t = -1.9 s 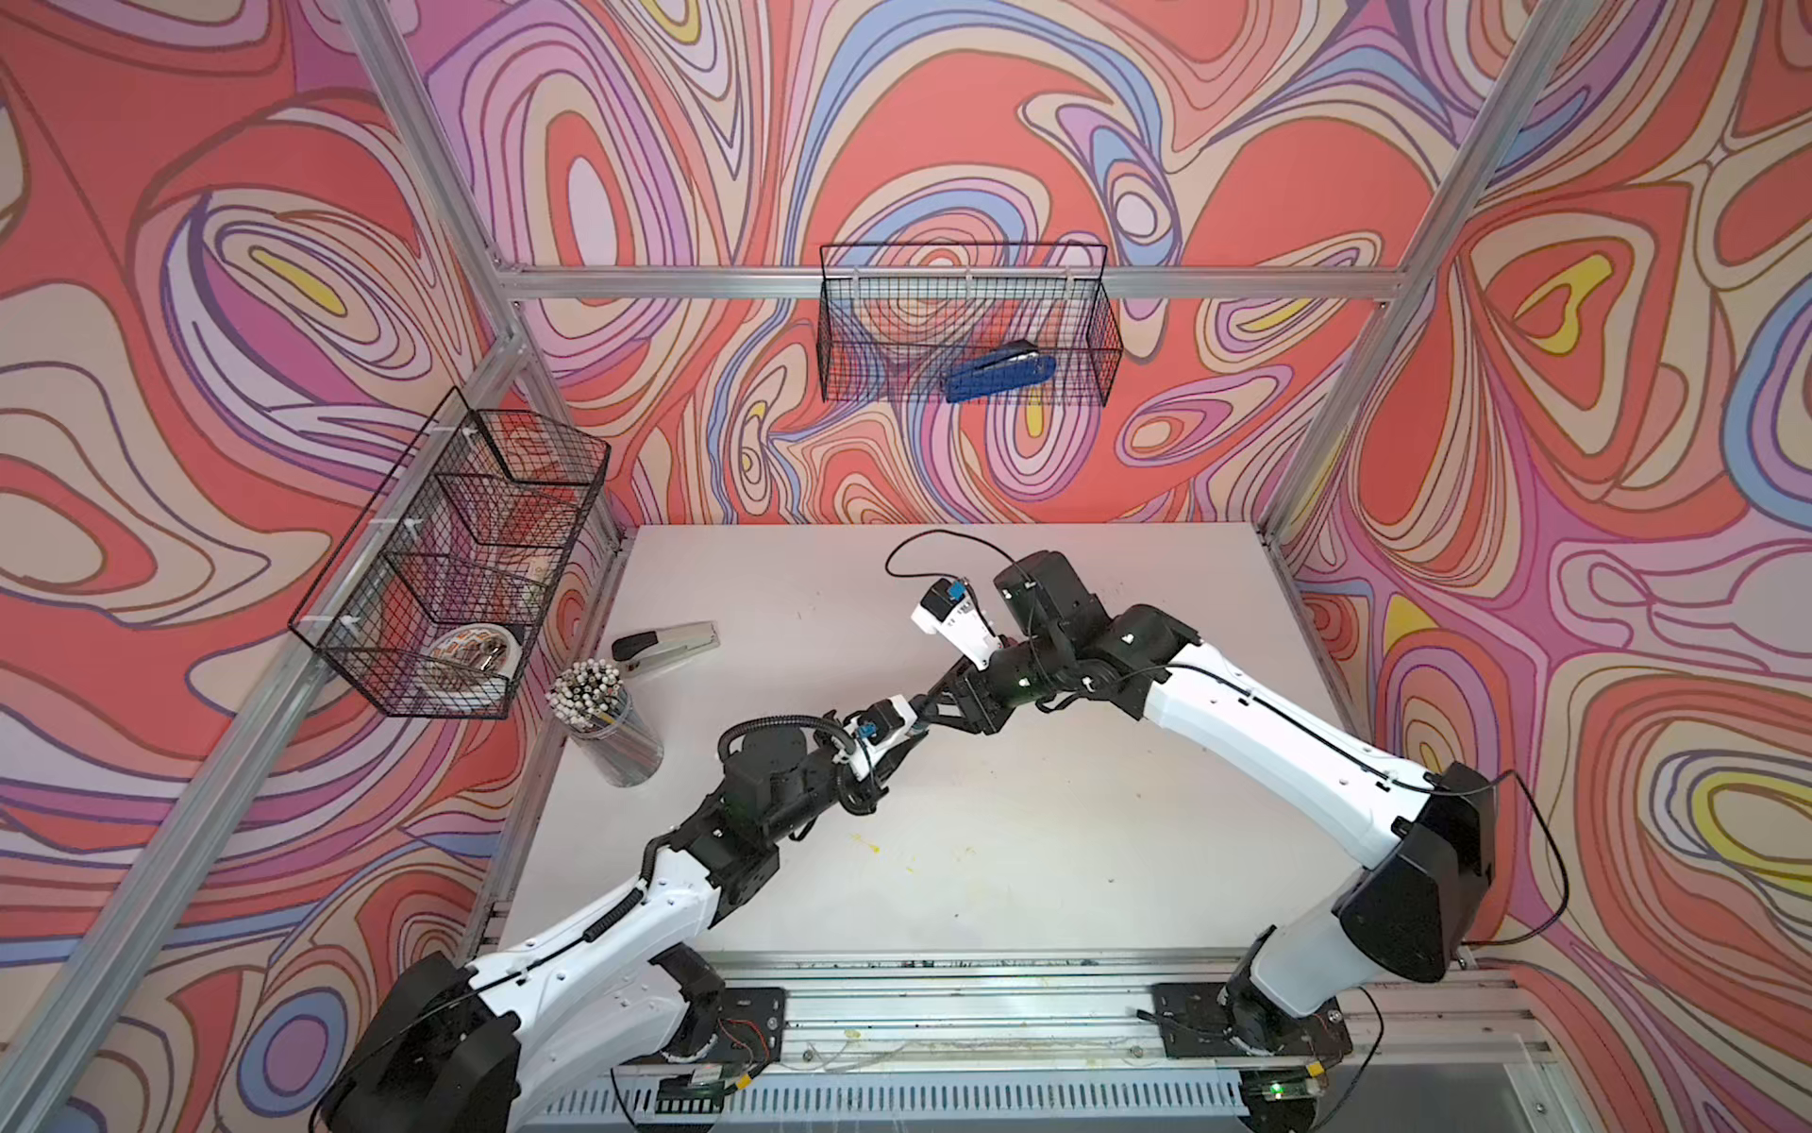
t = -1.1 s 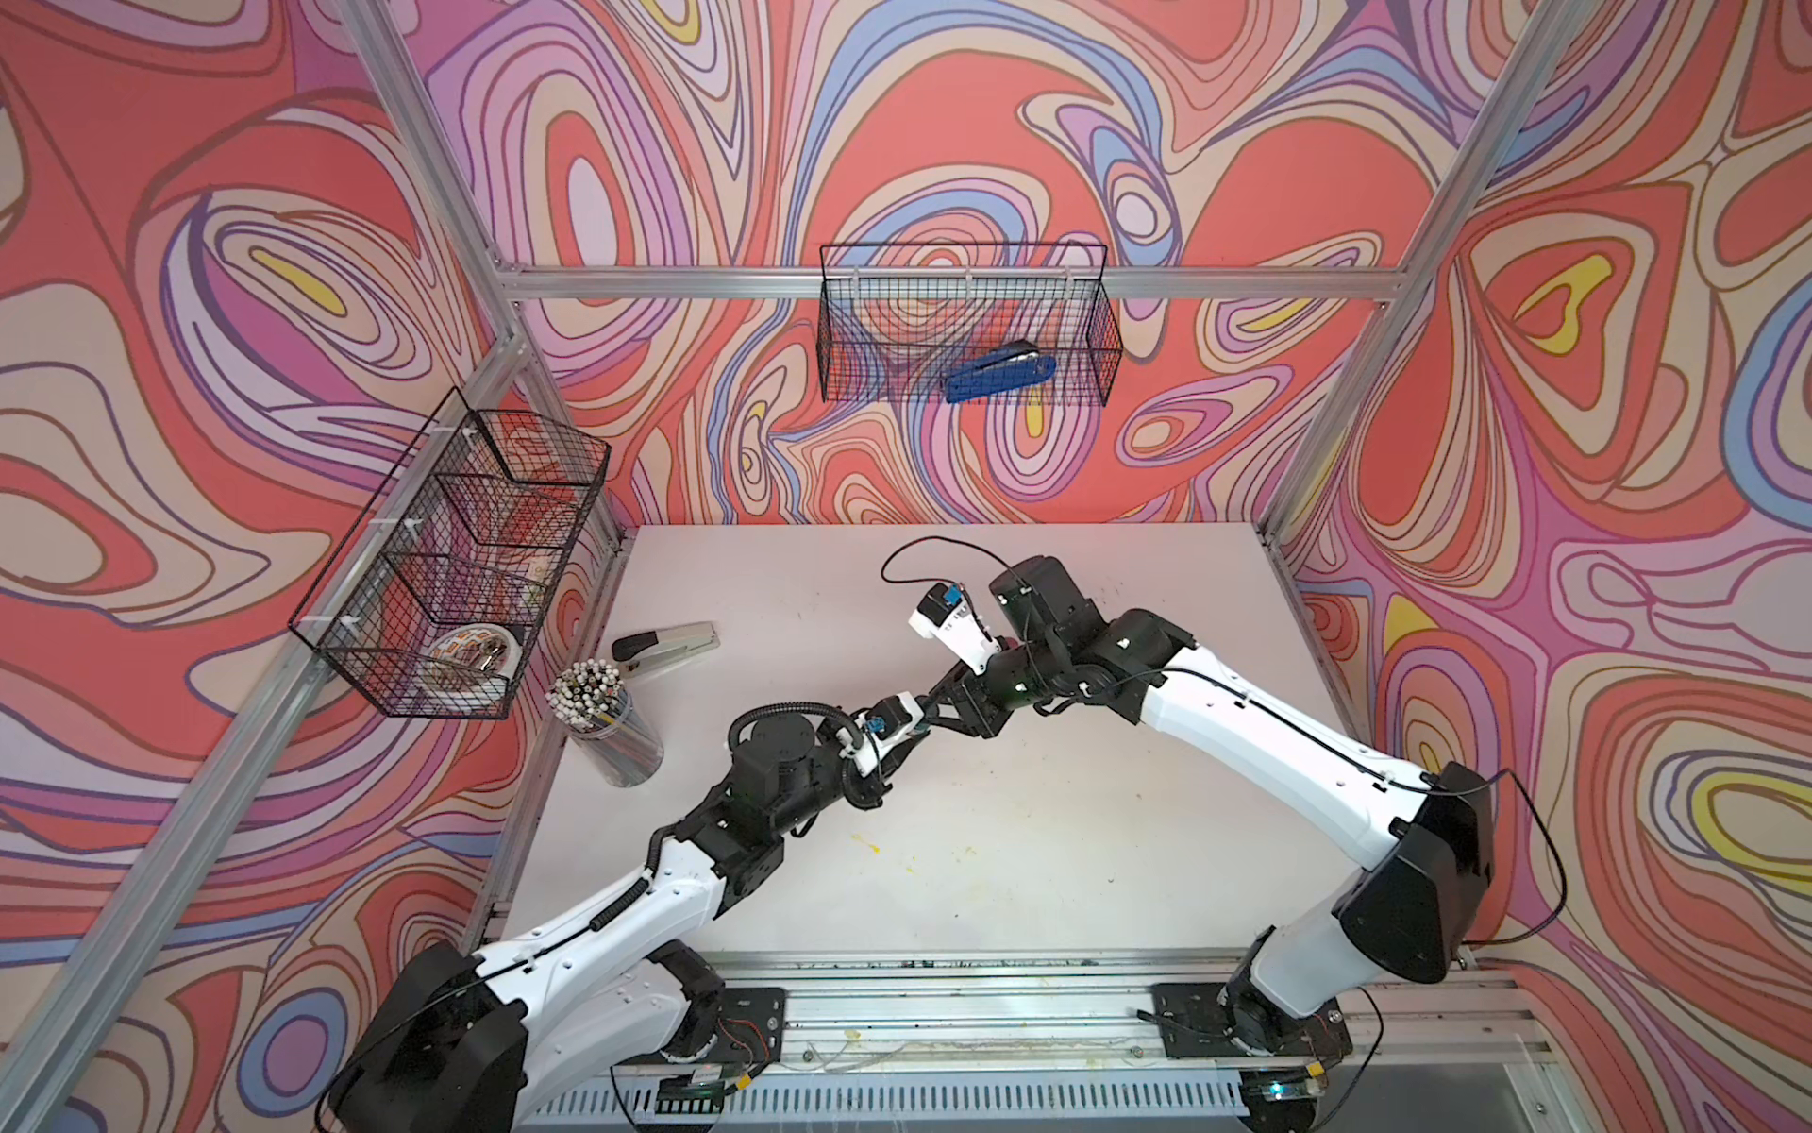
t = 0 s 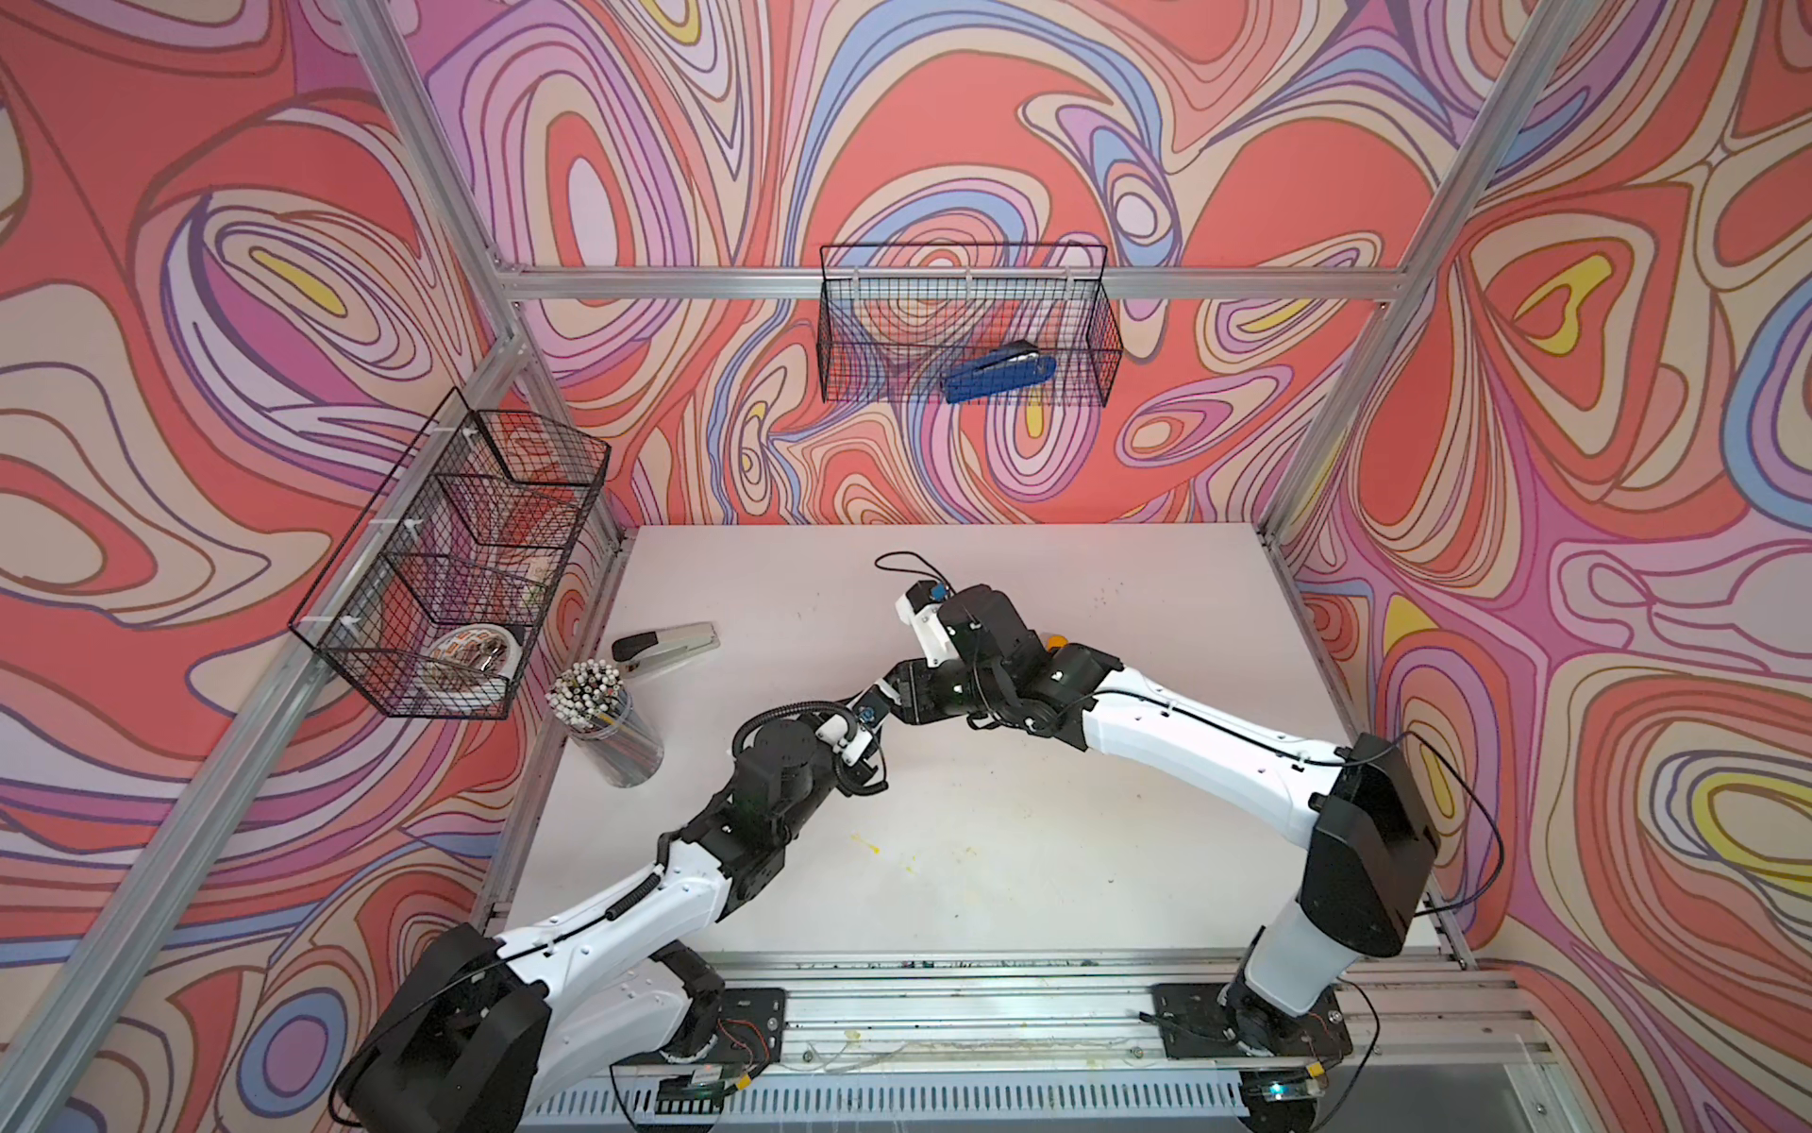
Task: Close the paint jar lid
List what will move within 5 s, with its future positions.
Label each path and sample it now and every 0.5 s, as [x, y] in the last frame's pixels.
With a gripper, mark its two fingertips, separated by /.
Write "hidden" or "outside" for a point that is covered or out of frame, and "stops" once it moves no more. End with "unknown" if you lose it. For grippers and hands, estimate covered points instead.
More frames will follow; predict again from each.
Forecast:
teal jar lid: [883, 700] [880, 702] [881, 698] [891, 722] [900, 742] [904, 749] [906, 747] [906, 733] [908, 704] [909, 674] [898, 652]
small paint jar: [875, 708] [875, 711] [876, 707] [886, 731] [894, 749] [899, 755] [900, 752] [900, 739] [900, 711] [900, 683] [891, 662]
robot's left gripper: [865, 692]/[883, 709] [866, 694]/[885, 710] [865, 698]/[885, 714] [871, 716]/[889, 733] [905, 748]/[918, 770] [905, 749]/[918, 771] [903, 748]/[917, 770] [903, 748]/[916, 770] [895, 736]/[910, 758] [887, 672]/[905, 689] [885, 648]/[905, 662]
robot's right gripper: [872, 696]/[891, 693] [860, 716]/[889, 711] [883, 724]/[929, 714] [914, 728]/[953, 703] [903, 743]/[917, 712] [903, 753]/[913, 724] [901, 755]/[912, 727] [903, 754]/[912, 731] [898, 745]/[908, 726] [891, 679]/[910, 670] [887, 662]/[918, 661]

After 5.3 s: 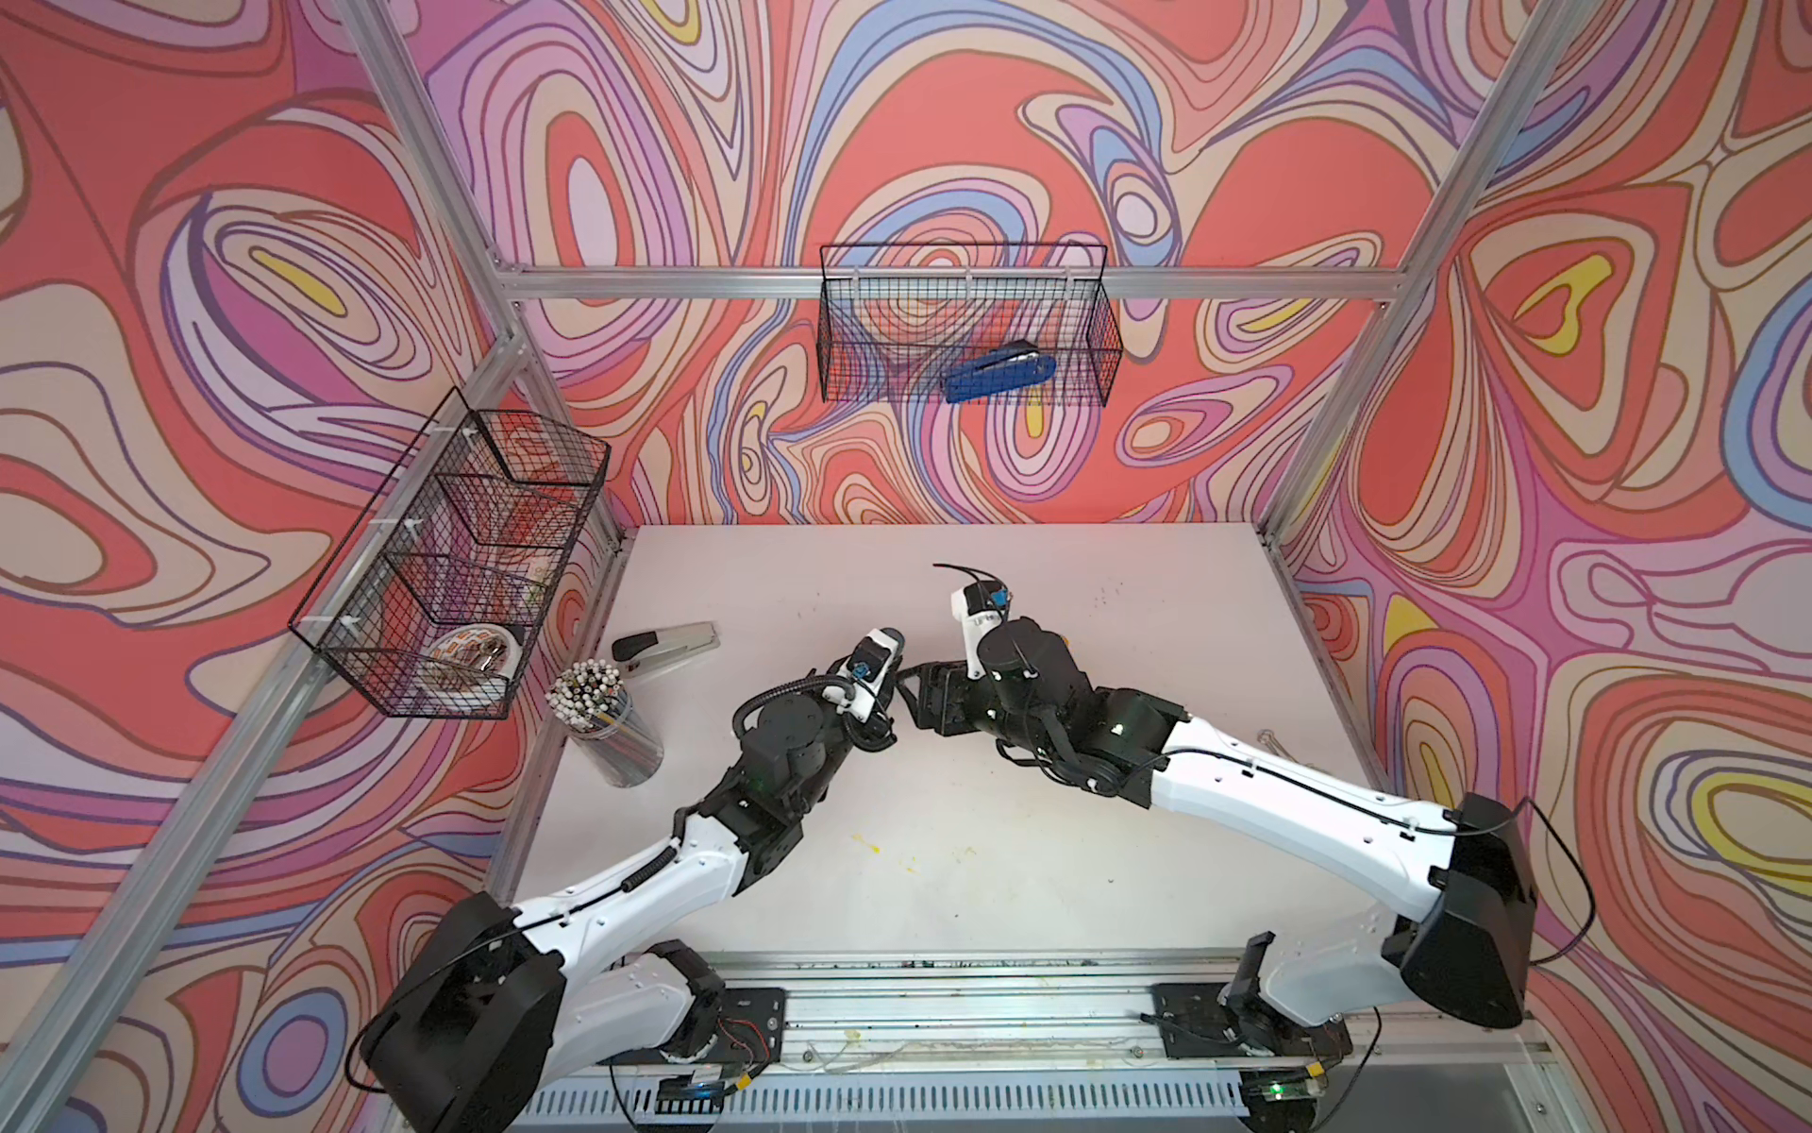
teal jar lid: [892, 640] [884, 670] [915, 743] [920, 745] [920, 744] [919, 743] [914, 728] [910, 692] [906, 651] [880, 622] [883, 676]
small paint jar: [886, 651] [879, 680] [910, 749] [915, 751] [915, 750] [914, 749] [909, 736] [903, 701] [898, 660] [874, 633] [877, 686]
robot's left gripper: [876, 644]/[898, 658] [877, 674]/[897, 692] [919, 744]/[931, 767] [920, 746]/[931, 770] [919, 746]/[930, 770] [918, 747]/[930, 770] [912, 734]/[925, 756] [891, 678]/[908, 696] [883, 646]/[903, 661] [866, 627]/[888, 640] [875, 681]/[894, 701]
robot's right gripper: [898, 677]/[946, 672] [946, 694]/[991, 671] [923, 732]/[938, 696] [912, 746]/[926, 711] [916, 753]/[927, 720] [915, 755]/[923, 731] [911, 743]/[920, 722] [892, 688]/[909, 675] [886, 649]/[907, 647] [901, 688]/[942, 680] [958, 673]/[1011, 649]

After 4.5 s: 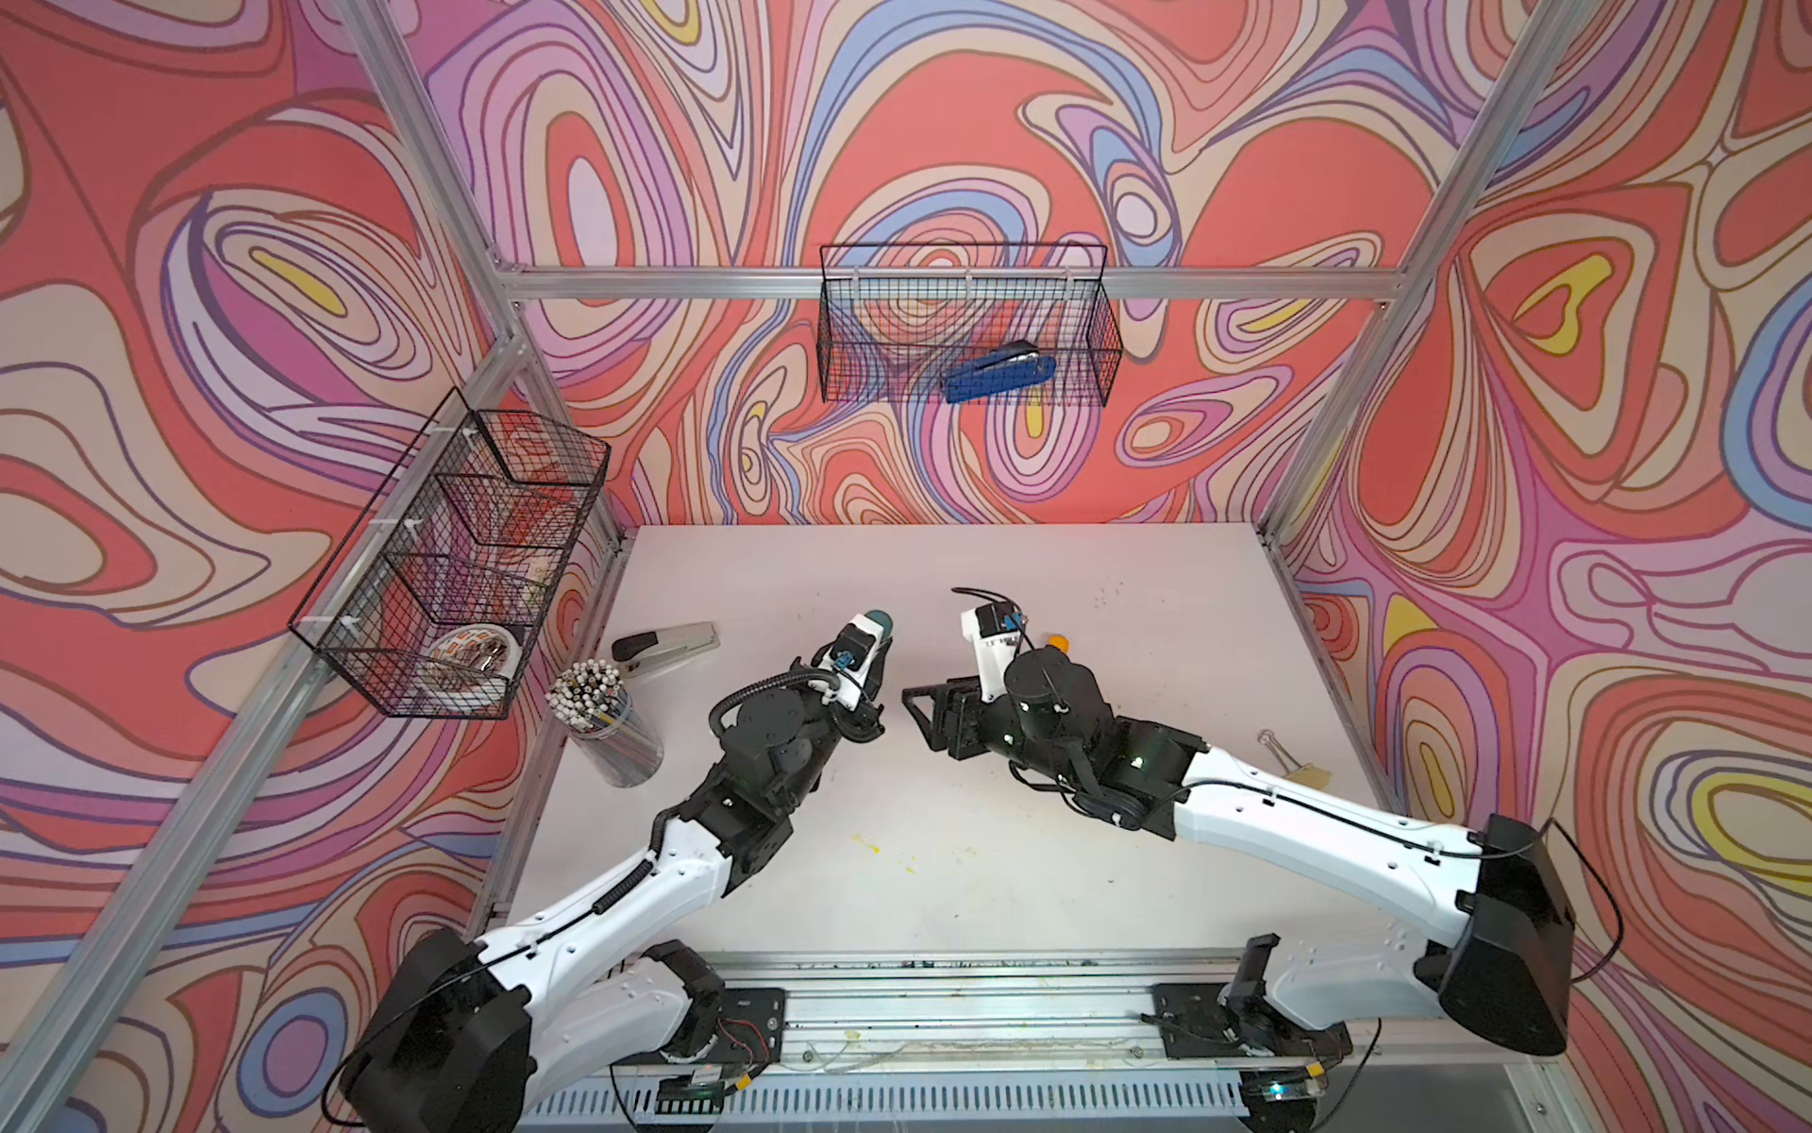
teal jar lid: [878, 620] [883, 681] [892, 724] [906, 742] [915, 729] [919, 717] [919, 710] [917, 702] [910, 681] [903, 660] [892, 648]
small paint jar: [872, 632] [877, 690] [886, 732] [900, 748] [909, 735] [913, 723] [913, 716] [912, 711] [903, 690] [895, 668] [886, 659]
robot's left gripper: [864, 626]/[887, 639] [876, 687]/[895, 707] [882, 723]/[898, 745] [904, 743]/[917, 766] [912, 732]/[926, 755] [919, 718]/[933, 740] [921, 712]/[935, 734] [914, 703]/[929, 724] [892, 673]/[910, 691] [885, 652]/[904, 668] [879, 649]/[899, 665]
robot's right gripper: [905, 694]/[946, 685] [961, 669]/[1012, 644] [913, 684]/[939, 645] [919, 708]/[931, 669] [926, 714]/[933, 675] [922, 720]/[928, 685] [918, 722]/[922, 697] [910, 716]/[918, 693] [883, 681]/[900, 666] [876, 663]/[903, 653] [911, 689]/[963, 667]

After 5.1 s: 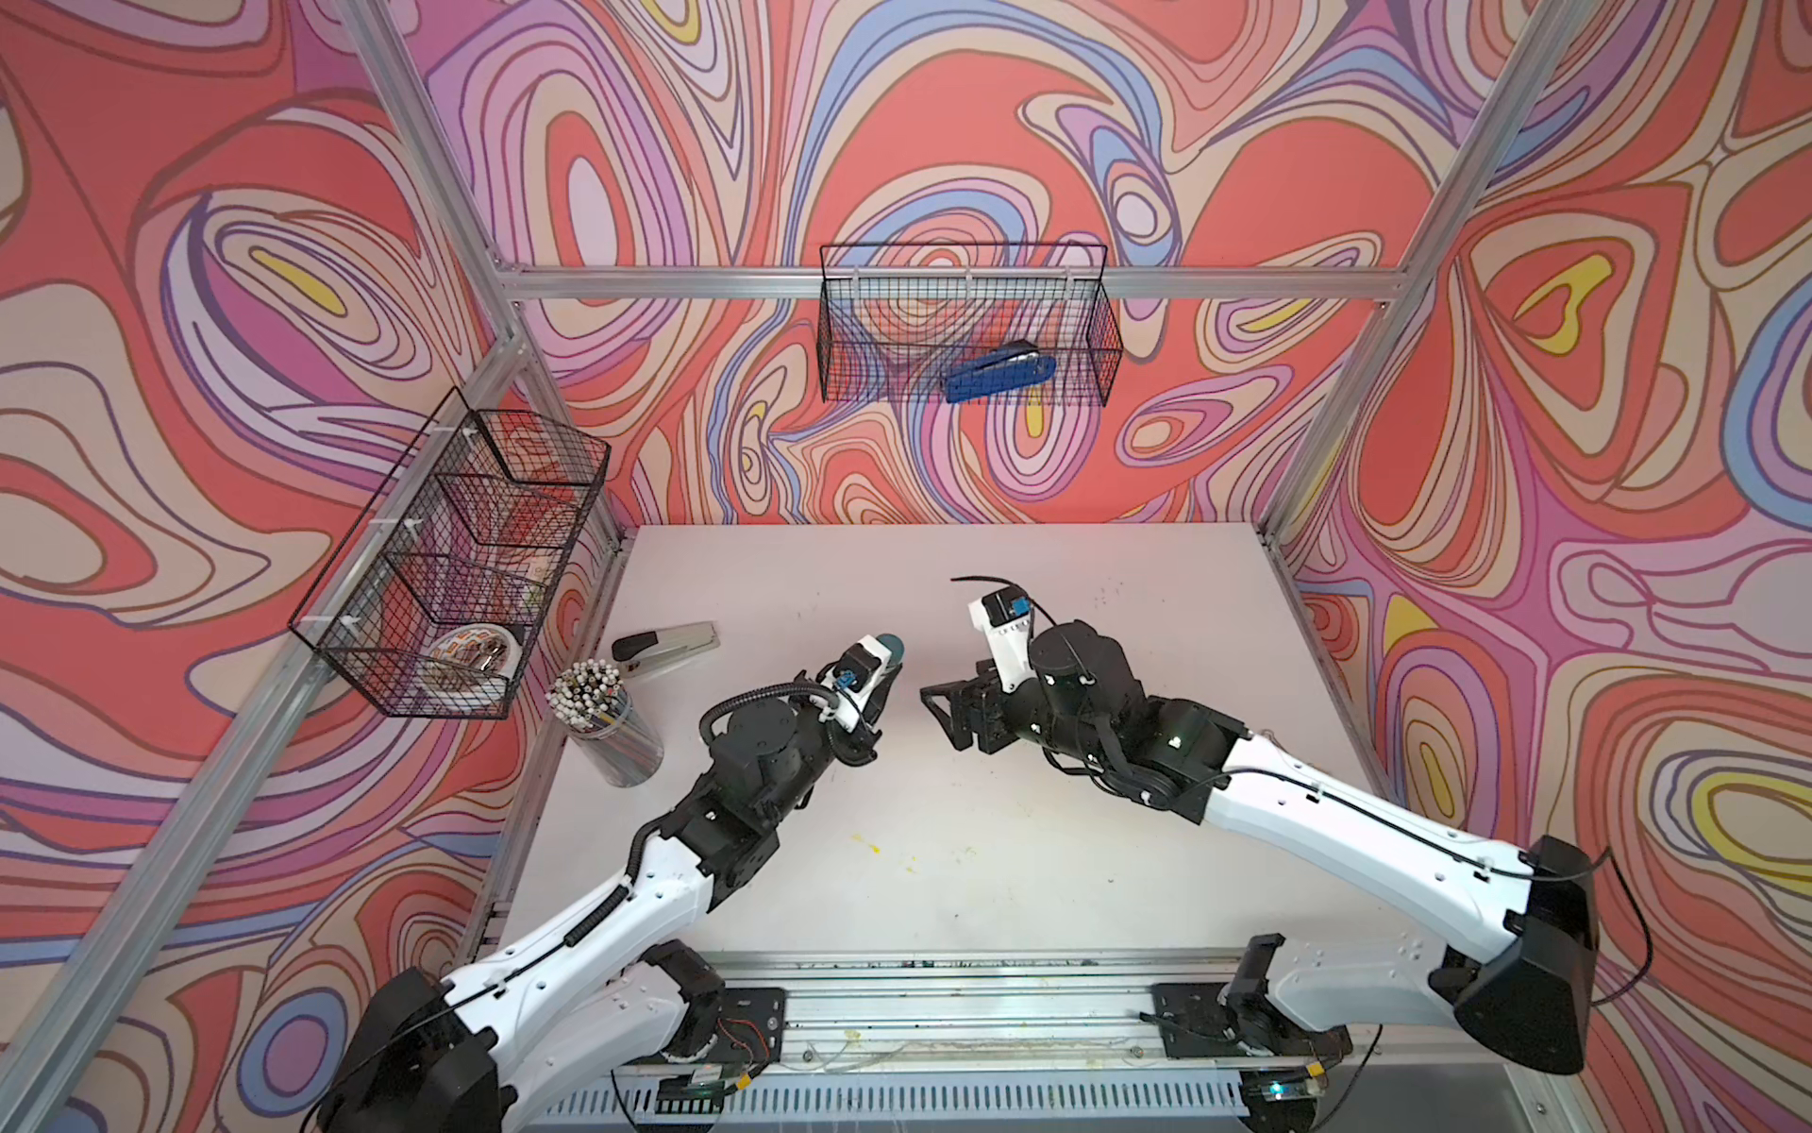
teal jar lid: [889, 646] [909, 711] [912, 720] [915, 728] [917, 721] [917, 708] [908, 677] [900, 649] [891, 647] [891, 683] [895, 724]
small paint jar: [883, 657] [903, 719] [906, 727] [909, 734] [911, 727] [909, 716] [899, 685] [893, 659] [885, 658] [885, 693] [889, 732]
robot's left gripper: [877, 650]/[898, 666] [905, 711]/[921, 733] [911, 726]/[925, 748] [911, 725]/[925, 748] [912, 719]/[926, 742] [908, 713]/[922, 735] [888, 667]/[906, 685] [883, 645]/[903, 660] [876, 645]/[897, 660] [891, 689]/[909, 709] [885, 720]/[901, 743]
robot's right gripper: [924, 692]/[977, 668] [929, 709]/[954, 667] [914, 725]/[927, 690] [911, 730]/[922, 700] [912, 732]/[921, 708] [909, 724]/[918, 704] [890, 676]/[908, 665] [885, 650]/[907, 646] [917, 688]/[959, 676] [949, 692]/[995, 664] [921, 705]/[949, 661]

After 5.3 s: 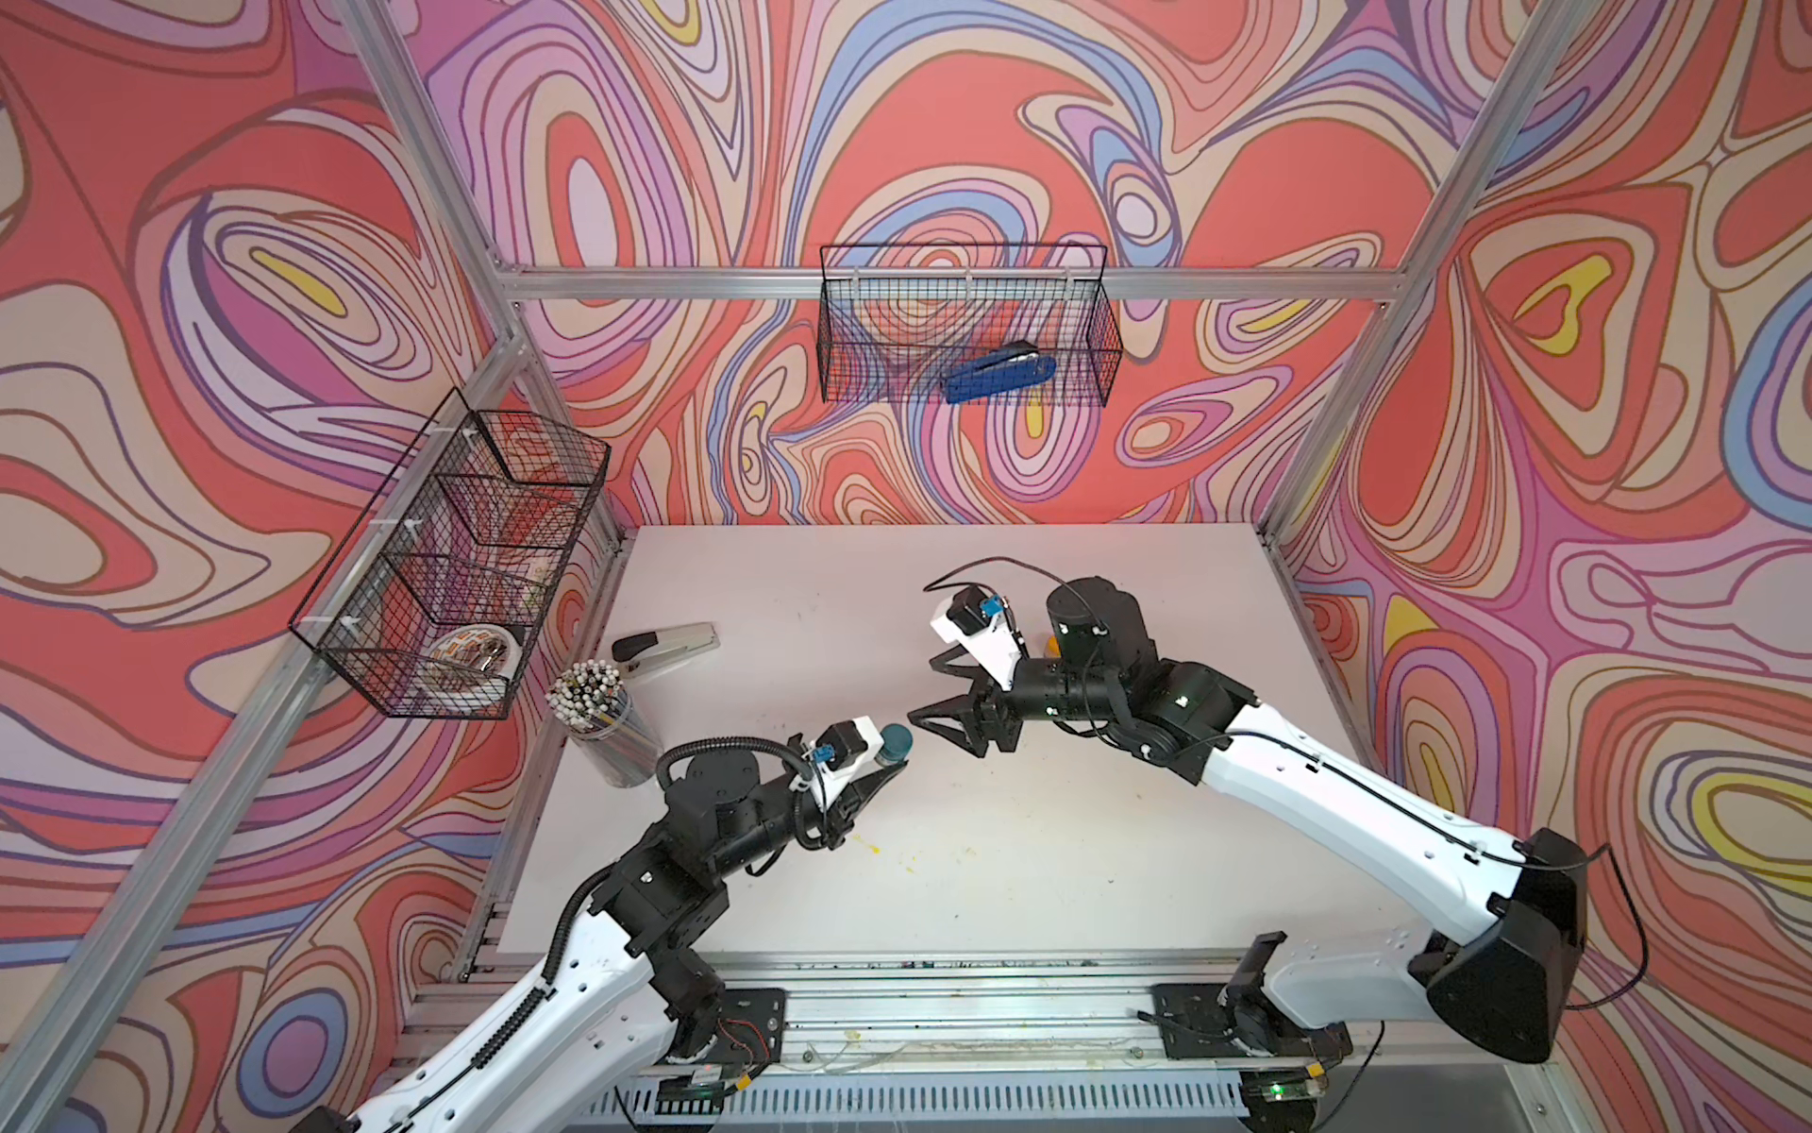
teal jar lid: [895, 739] [899, 742] [904, 744] [906, 739] [909, 734] [906, 728] [906, 728] [908, 725] [909, 718] [902, 691] [890, 666]
small paint jar: [889, 748] [894, 749] [898, 750] [901, 744] [903, 739] [900, 736] [900, 736] [902, 733] [902, 727] [894, 699] [881, 675]
robot's left gripper: [888, 737]/[903, 761] [895, 747]/[909, 771] [900, 742]/[914, 765] [901, 738]/[915, 761] [900, 736]/[914, 759] [901, 728]/[915, 751] [901, 728]/[916, 751] [902, 725]/[916, 748] [901, 724]/[915, 746] [885, 680]/[902, 700] [862, 651]/[882, 666]
robot's right gripper: [911, 716]/[932, 666] [910, 730]/[924, 681] [905, 744]/[912, 703] [903, 750]/[909, 717] [904, 751]/[909, 722] [898, 750]/[904, 722] [899, 745]/[908, 708] [899, 738]/[908, 704] [900, 734]/[906, 711] [882, 692]/[896, 674] [860, 653]/[880, 647]

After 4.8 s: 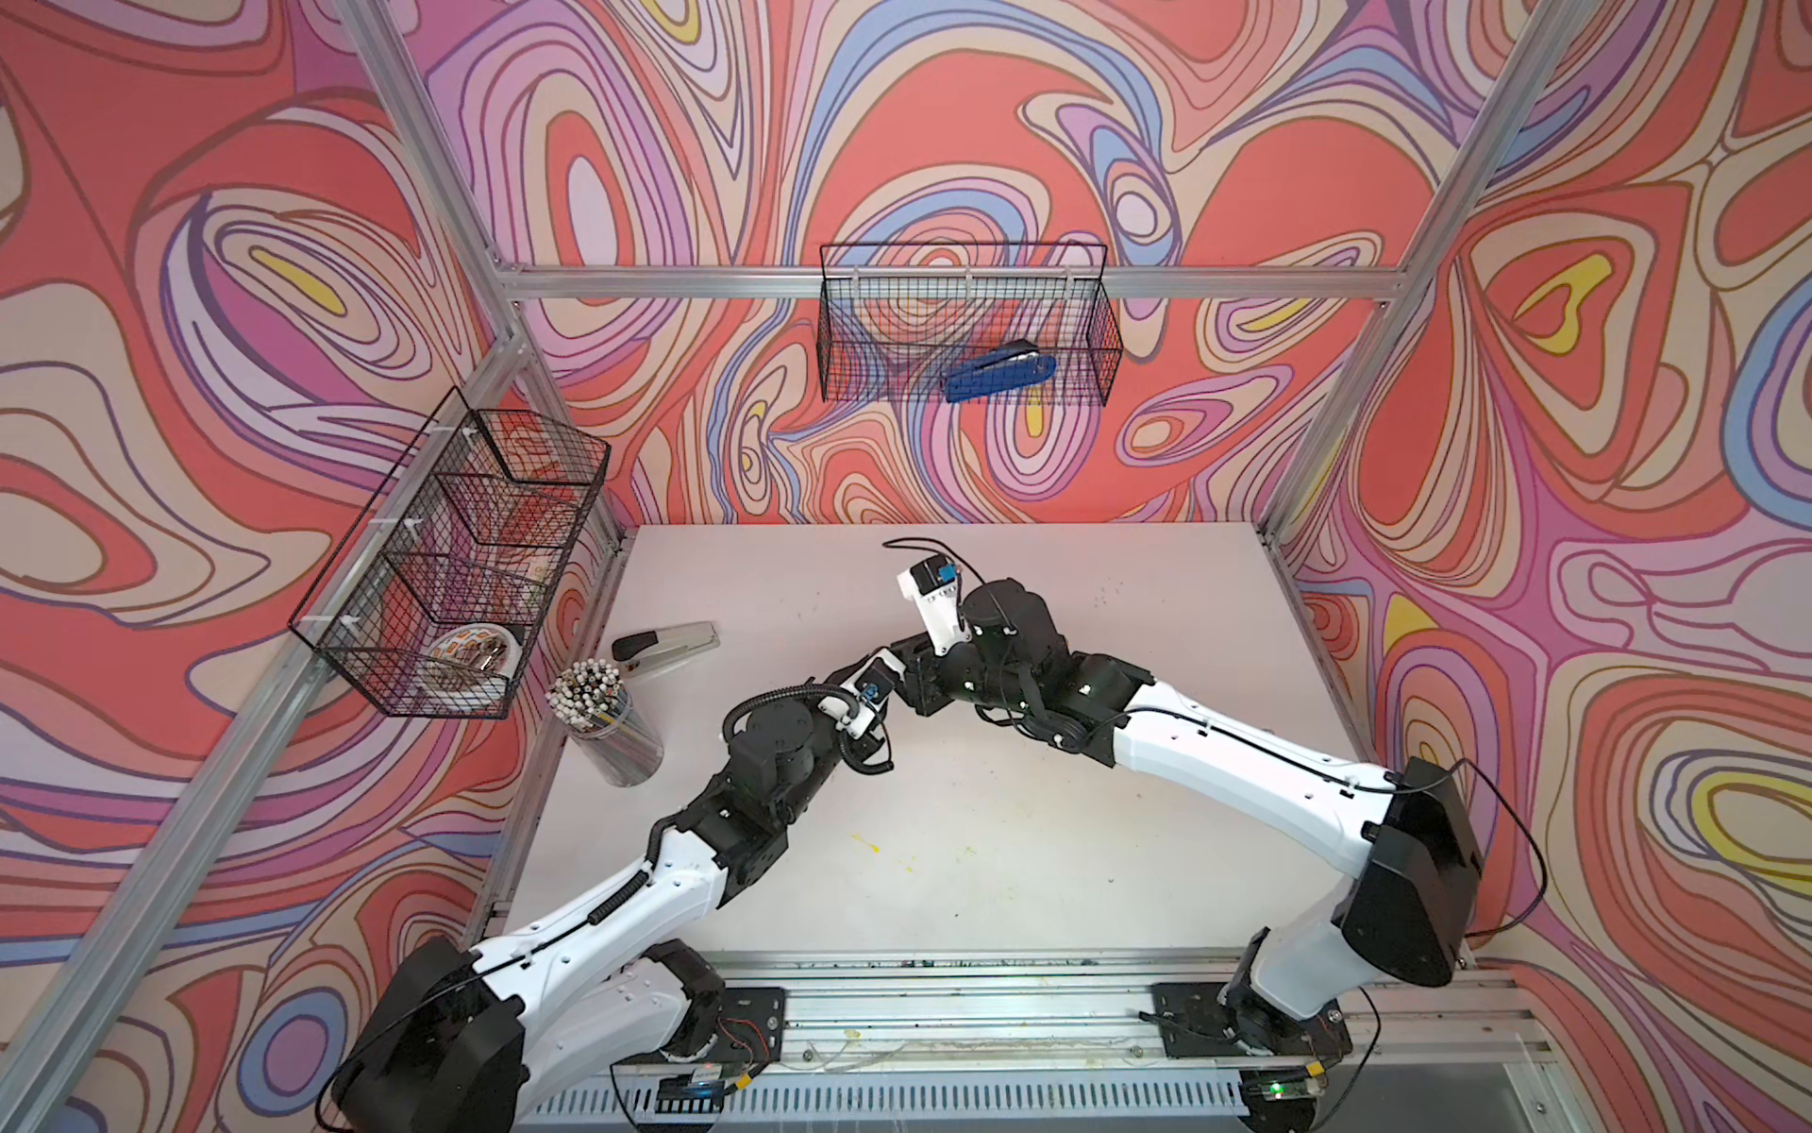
teal jar lid: [892, 668] [886, 663] [877, 667] [907, 720] [914, 738] [917, 745] [917, 741] [915, 714] [911, 679] [903, 649] [880, 637]
small paint jar: [883, 677] [878, 671] [871, 678] [902, 728] [909, 744] [912, 751] [912, 747] [907, 722] [903, 687] [895, 658] [875, 649]
robot's left gripper: [872, 657]/[891, 674] [863, 654]/[883, 670] [862, 662]/[883, 678] [908, 728]/[922, 751] [917, 745]/[929, 770] [915, 744]/[927, 768] [915, 743]/[928, 768] [908, 712]/[923, 735] [901, 652]/[920, 669] [894, 642]/[915, 658] [865, 646]/[887, 661]
robot's right gripper: [869, 663]/[889, 654] [864, 663]/[891, 656] [911, 694]/[951, 678] [927, 716]/[952, 677] [908, 755]/[920, 719] [906, 757]/[917, 726] [908, 756]/[917, 729] [899, 725]/[912, 703] [896, 654]/[917, 647] [894, 648]/[923, 641] [933, 686]/[977, 668]

